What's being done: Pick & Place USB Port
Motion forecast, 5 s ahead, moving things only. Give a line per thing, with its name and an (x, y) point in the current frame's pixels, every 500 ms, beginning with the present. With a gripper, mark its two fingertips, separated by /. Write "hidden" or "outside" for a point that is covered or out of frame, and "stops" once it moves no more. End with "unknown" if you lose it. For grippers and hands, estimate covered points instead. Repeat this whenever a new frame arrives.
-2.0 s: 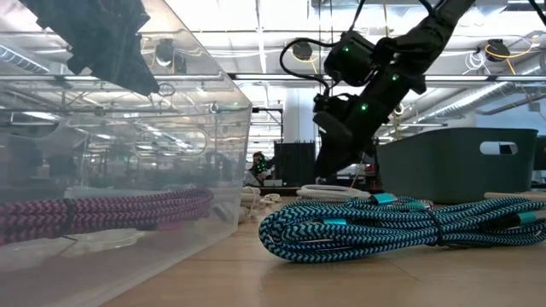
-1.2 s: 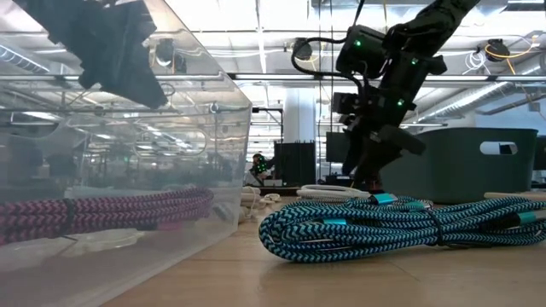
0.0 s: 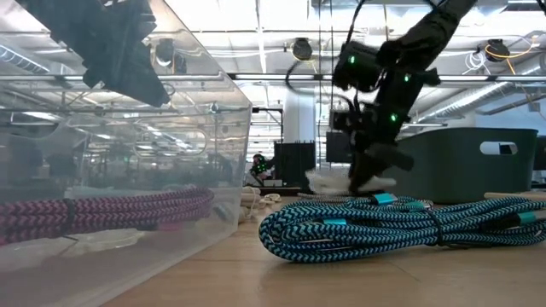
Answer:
white coiled cable: (348, 182) (363, 118) (407, 126) (446, 136) (471, 145) (482, 146) (489, 150) hidden hidden hidden hidden
robot's right gripper: (350, 180)/(349, 178) (360, 115)/(360, 114) (405, 98)/(405, 97) (435, 131)/(434, 130) (455, 137)/(454, 136) (462, 133)/(461, 133) (463, 133)/(461, 133) (464, 133)/(459, 132) (442, 111)/(441, 108) (379, 50)/(383, 52) (324, 69)/(329, 74)

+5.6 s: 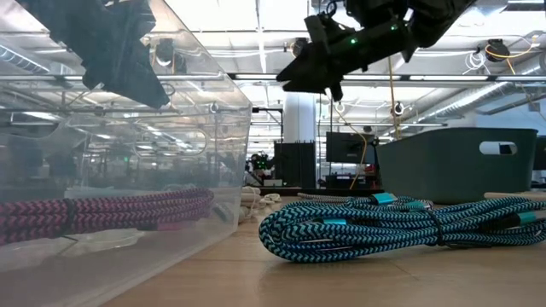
robot's left gripper: (161, 104)/(168, 101) (163, 103)/(170, 99) (161, 102)/(167, 99) (164, 104)/(170, 100) (167, 118)/(176, 117) (172, 159)/(182, 161) (186, 174)/(202, 175) (188, 179)/(204, 179) (180, 203)/(194, 205) (192, 199)/(193, 199) (221, 143)/(223, 142)
robot's right gripper: (280, 77)/(285, 86) (251, 82)/(257, 90) (239, 102)/(238, 108) (236, 132)/(235, 134) (229, 120)/(230, 123) (237, 120)/(238, 126) (300, 45)/(301, 48) (364, 56)/(368, 61) (362, 33)/(364, 43) (357, 44)/(361, 53) (354, 39)/(355, 53)

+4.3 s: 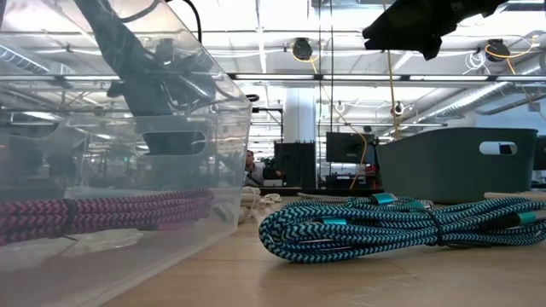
light gray USB cable with black tie: hidden hidden (257, 59) (256, 47) (252, 38) (252, 36) (252, 36) (253, 32) (253, 27) (252, 19) hidden
robot's left gripper: (186, 201)/(193, 202) (208, 173)/(211, 173) (249, 82)/(250, 80) (253, 44)/(254, 42) (253, 39)/(253, 37) (253, 37)/(254, 35) (253, 38)/(254, 36) (253, 38)/(254, 36) (244, 29)/(246, 20) (184, 21)/(189, 12) (170, 32)/(177, 25)
robot's right gripper: (362, 34)/(364, 44) (348, 22)/(349, 38) (334, 37)/(334, 54) (279, 11)/(279, 32) (272, 18)/(273, 38) (271, 18)/(273, 37) (264, 16)/(266, 34) (265, 23)/(265, 26) (265, 22)/(265, 24) outside outside

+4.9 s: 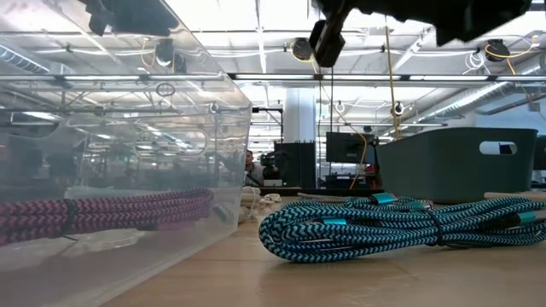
light gray USB cable with black tie: hidden hidden (71, 17) (89, 54) (74, 58) (19, 59) (10, 70) (28, 93) (38, 106) hidden (10, 72)
robot's left gripper: (170, 31)/(176, 24) (167, 38)/(174, 32) (164, 42)/(172, 37) (164, 44)/(171, 38) (164, 44)/(171, 38) (163, 45)/(170, 39) (162, 46)/(169, 41) stops
robot's right gripper: outside outside outside (136, 14)/(137, 19) outside (50, 14)/(53, 22) (51, 9)/(55, 22) outside/(60, 41) outside outside (53, 7)/(55, 11)

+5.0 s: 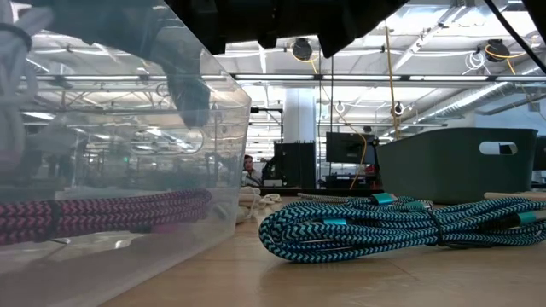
light gray USB cable with black tie: (10, 72) (2, 55) (47, 111) (33, 176) (3, 162) (21, 163) (111, 167) (200, 171) (155, 168) stops
clear plastic bin: (113, 150) (113, 150) (112, 150) (112, 150) (112, 150) (114, 150) (128, 151) (141, 152) (135, 152) stops
pink braided cable: (94, 216) (91, 217) (89, 218) (90, 219) (94, 220) (94, 221) (96, 225) (98, 229) (102, 235) stops
robot's left gripper: (160, 48)/(168, 43) (161, 49)/(169, 45) (160, 52)/(167, 48) (159, 53)/(166, 49) (159, 54)/(166, 49) (158, 54)/(166, 50) (158, 55)/(166, 51) (158, 55)/(165, 51) (158, 55)/(165, 51) (155, 61)/(162, 57) (155, 61)/(163, 57)
robot's right gripper: (53, 7)/(55, 11) outside outside/(53, 28) outside/(50, 27) (130, 17)/(134, 42) outside (166, 99)/(168, 106) (182, 126)/(182, 126) (171, 60)/(172, 68) outside outside

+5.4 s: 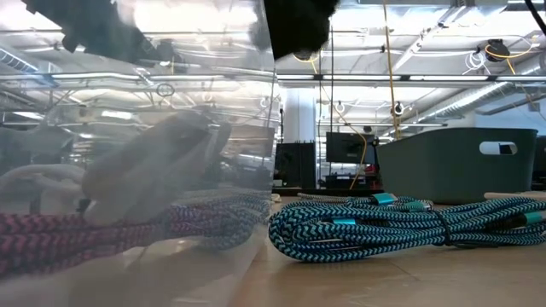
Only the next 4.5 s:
robot's left gripper: (154, 63)/(161, 59) (154, 63)/(161, 59) (154, 63)/(161, 59) (159, 77)/(167, 75) (161, 85)/(169, 83) stops
robot's right gripper: (254, 72)/(256, 70) (327, 87)/(332, 84) (359, 120)/(368, 123) (351, 134)/(357, 142) (339, 128)/(343, 139) (310, 97)/(316, 109) (286, 141)/(292, 147) (275, 162)/(288, 167) (269, 162)/(284, 167) (265, 200)/(280, 203)

